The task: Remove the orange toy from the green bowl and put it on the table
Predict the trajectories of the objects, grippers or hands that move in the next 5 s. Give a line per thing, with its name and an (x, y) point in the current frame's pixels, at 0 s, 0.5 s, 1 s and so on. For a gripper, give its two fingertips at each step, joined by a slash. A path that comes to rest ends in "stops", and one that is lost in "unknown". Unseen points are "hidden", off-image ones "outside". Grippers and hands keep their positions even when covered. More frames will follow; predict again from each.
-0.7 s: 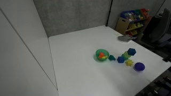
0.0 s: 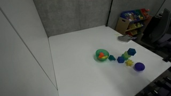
gripper: outside outside (153, 31)/(148, 36) (134, 32)/(128, 36) (132, 31)/(125, 35) (126, 36)/(120, 40) (117, 41)/(110, 45) (110, 46)/(104, 49) (107, 49)/(101, 51) (106, 52)/(99, 54) (104, 54)/(99, 56)

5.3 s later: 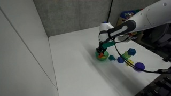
orange toy: (101, 55) (100, 53) (100, 54) (102, 59) (102, 62) (101, 64) stops
gripper: (103, 54)/(100, 55) (103, 50)/(100, 51) (102, 50)/(100, 52) (104, 56)/(102, 57) (105, 59)/(103, 62) (104, 59)/(102, 61) (106, 56)/(101, 61) (109, 52)/(104, 58) (118, 47)/(112, 51) (129, 39)/(121, 42) (145, 34)/(136, 37)

